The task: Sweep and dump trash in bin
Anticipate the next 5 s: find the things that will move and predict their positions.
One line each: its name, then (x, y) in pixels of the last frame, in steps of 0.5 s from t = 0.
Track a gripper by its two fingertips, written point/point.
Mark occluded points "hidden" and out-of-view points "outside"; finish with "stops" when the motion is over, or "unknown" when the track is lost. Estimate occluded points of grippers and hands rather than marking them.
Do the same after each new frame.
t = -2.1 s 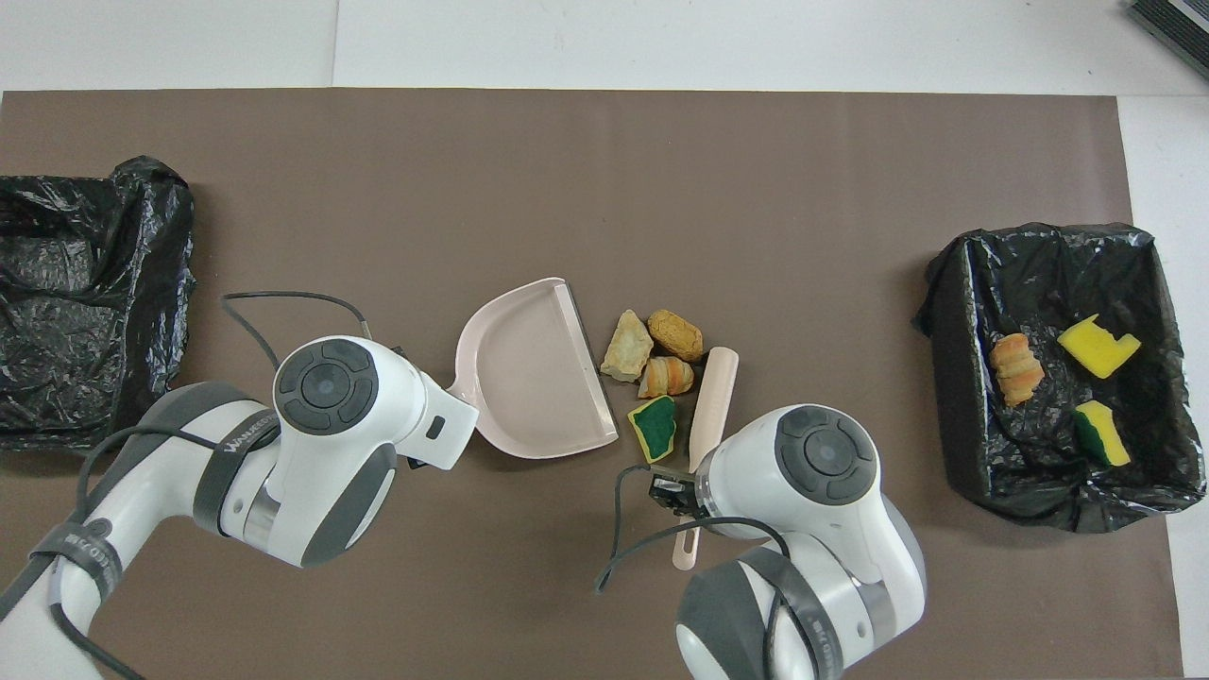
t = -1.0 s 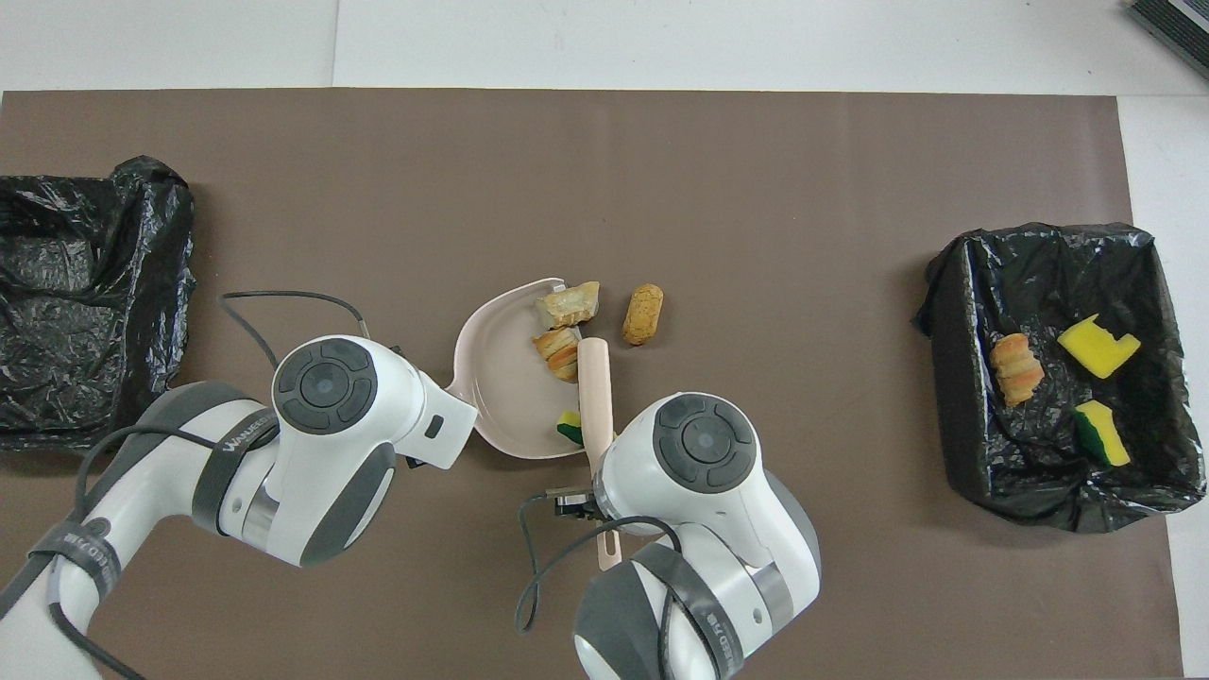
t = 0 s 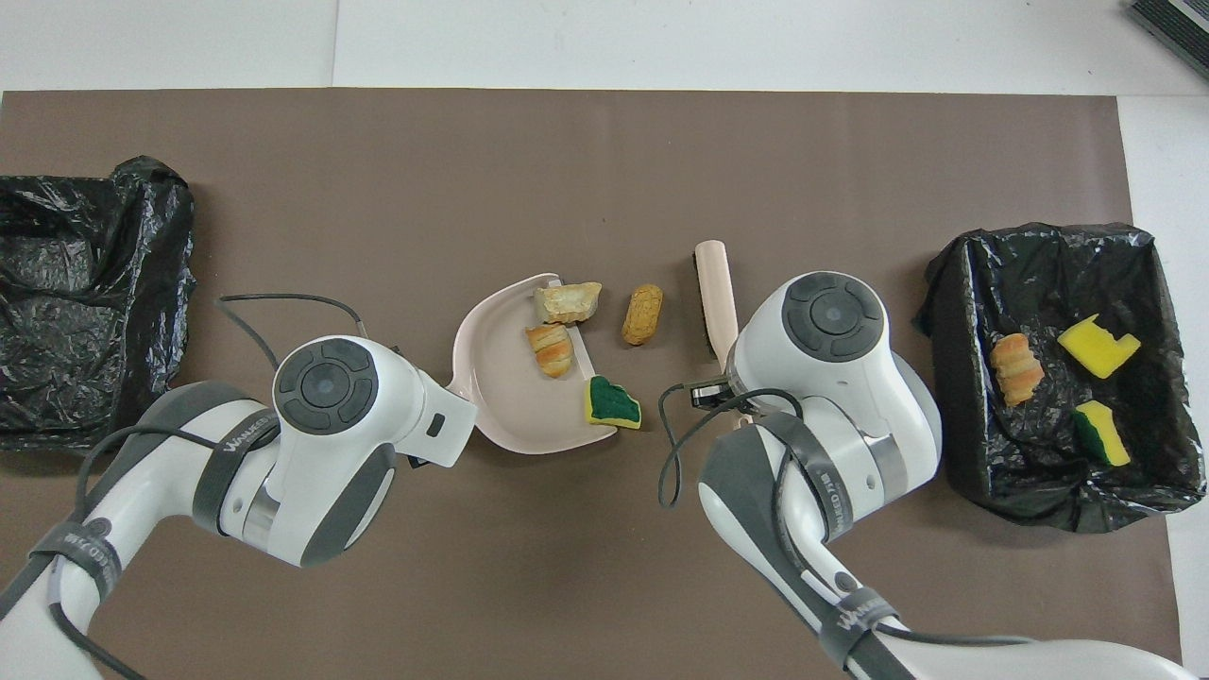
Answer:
pale pink dustpan: (518, 368) (517, 365) (515, 362) (499, 336) (459, 306) (333, 289) (190, 238) (53, 250) (6, 269) (2, 295) (0, 302)
beige hand brush: (729, 349) (654, 388) (584, 426) (629, 453) (647, 501) (577, 552) (547, 573) (545, 568) stops
pale bread chunk: (569, 302) (549, 302) (530, 301) (520, 280) (471, 248) (354, 226) (218, 176) (66, 190) (2, 217) (8, 241) (30, 226)
golden brown nugget: (642, 314) (583, 341) (527, 365) (518, 338) (471, 309) (349, 293) (212, 246) (54, 261) (0, 274) hidden (42, 310)
small striped croissant: (550, 349) (520, 349) (491, 348) (478, 323) (431, 297) (309, 278) (191, 227) hidden hidden hidden hidden
green and yellow sponge piece: (612, 402) (573, 411) (537, 418) (538, 389) (495, 362) (367, 350) (227, 306) (69, 325) (8, 336) hidden hidden
robot's left gripper: (421, 418)/(413, 397) (421, 418)/(413, 397) (421, 418)/(412, 396) (414, 396)/(403, 375) (369, 375)/(357, 355) (219, 354)/(210, 330) (53, 296)/(43, 270) outside outside outside outside
robot's right gripper: (743, 401)/(724, 403) (639, 470)/(620, 475) (607, 480)/(588, 484) (661, 515)/(639, 521) (670, 570)/(646, 572) (593, 618)/(570, 618) (554, 641)/(532, 641) (569, 627)/(516, 629) (668, 549)/(581, 566) (813, 427)/(723, 457) (948, 363)/(856, 387)

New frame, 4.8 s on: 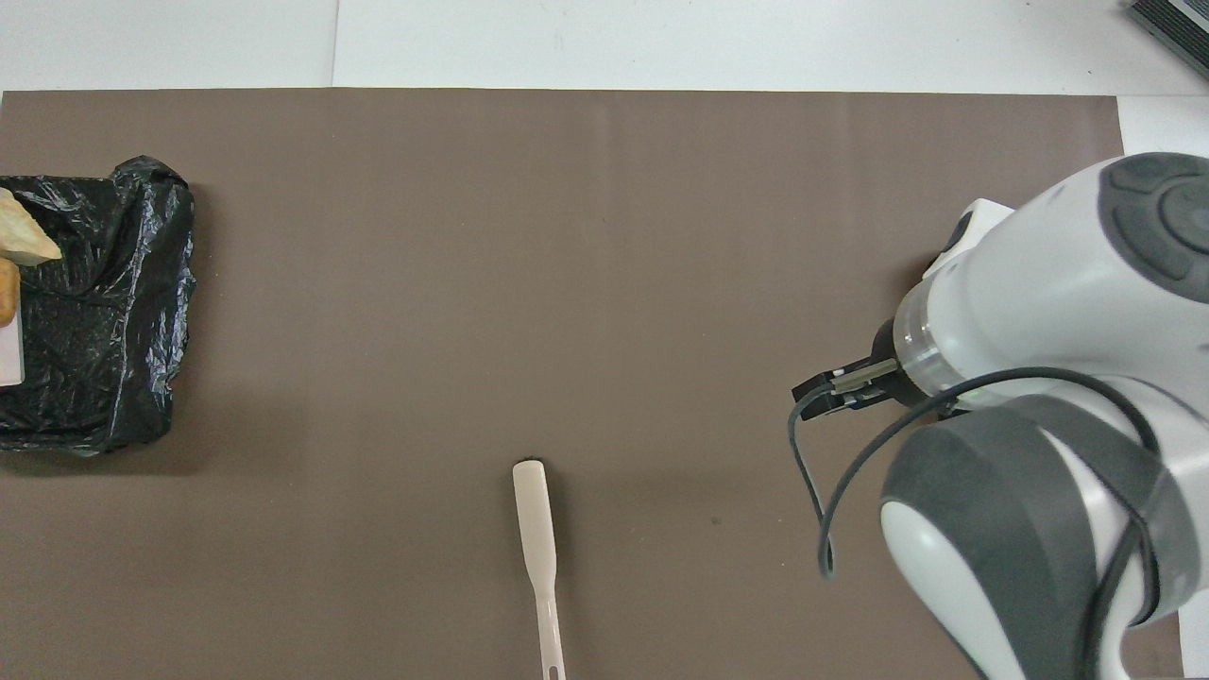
pale pink dustpan: (0, 302) hidden (0, 274) (25, 220) (191, 214) (268, 227) (153, 246) (32, 314) hidden hidden hidden
pale bread chunk: (19, 229) (44, 223) (32, 223) hidden hidden hidden (28, 223) stops
golden brown nugget: (0, 291) (102, 338) stops
green and yellow sponge piece: hidden hidden hidden (64, 257) (264, 231) (345, 230) (215, 259) (39, 335) hidden (0, 302) (40, 326)
robot's left gripper: outside outside outside outside (79, 312)/(56, 289) (205, 338)/(179, 323) (19, 337)/outside outside outside outside outside
robot's right gripper: (908, 376)/(817, 402) (1002, 349)/(906, 368) (1093, 332)/(995, 341) (1151, 328)/(1052, 332) (1189, 331)/(1084, 330) (1185, 331)/(1080, 330) (1197, 335)/(1090, 322) stops

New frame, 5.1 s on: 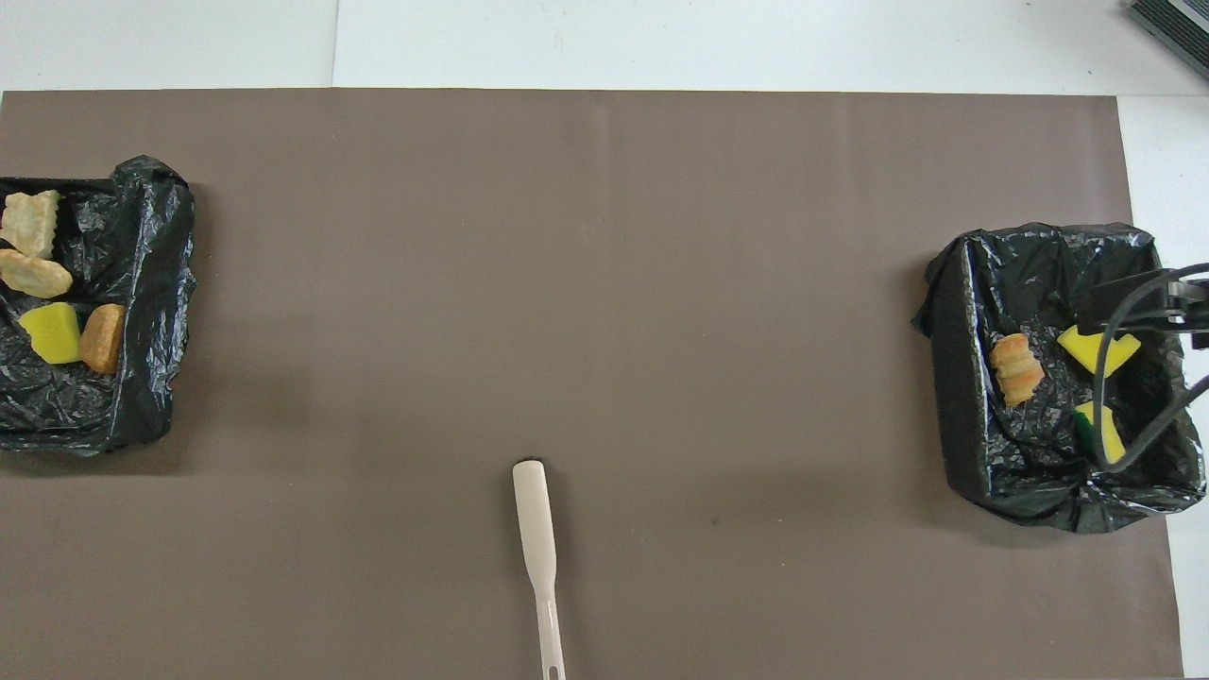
pale pink dustpan: hidden (25, 160) (97, 172) (251, 209) (435, 257) (548, 268) (577, 266) stops
robot's left gripper: outside outside outside (210, 332)/(179, 320) (412, 367)/(385, 359) (533, 373)/(510, 365) (562, 358)/(540, 354) (574, 346)/(552, 344) (575, 342)/(548, 340) (543, 290)/(470, 294) (422, 257)/(345, 267)

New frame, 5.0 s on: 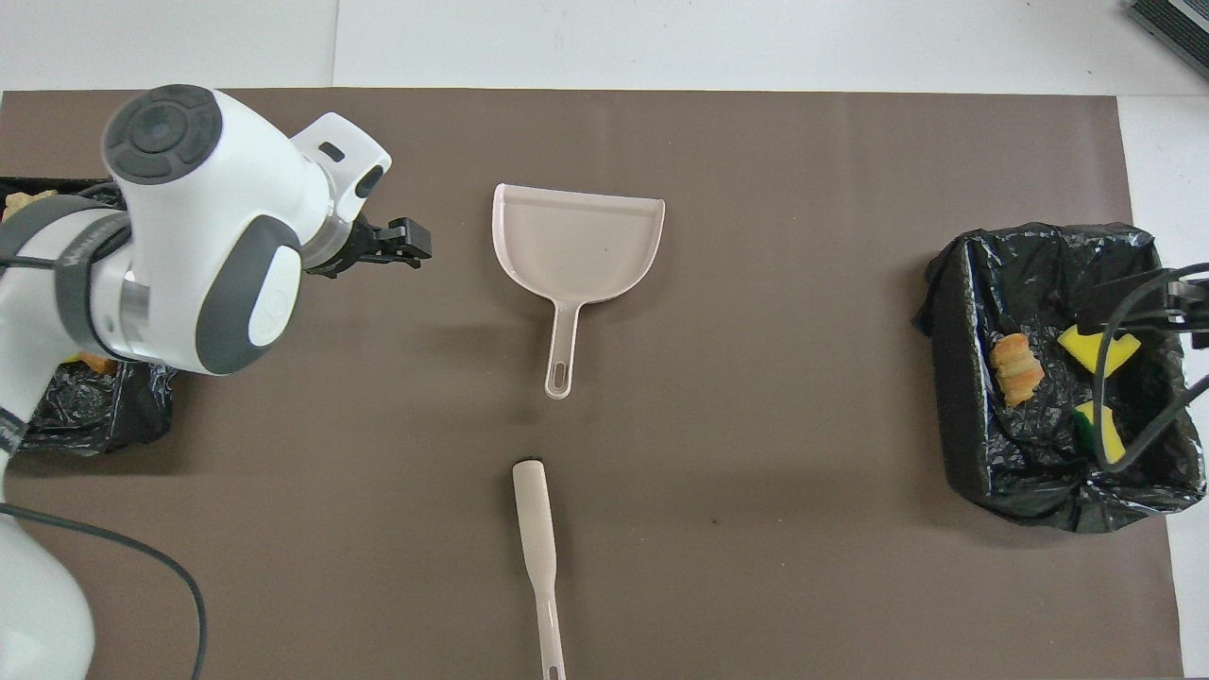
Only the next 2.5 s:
robot's left gripper: (408, 256)/(331, 266) (246, 273)/(160, 272) (177, 326)/(74, 322) (137, 346)/(27, 343) (106, 341)/outside (107, 337)/outside

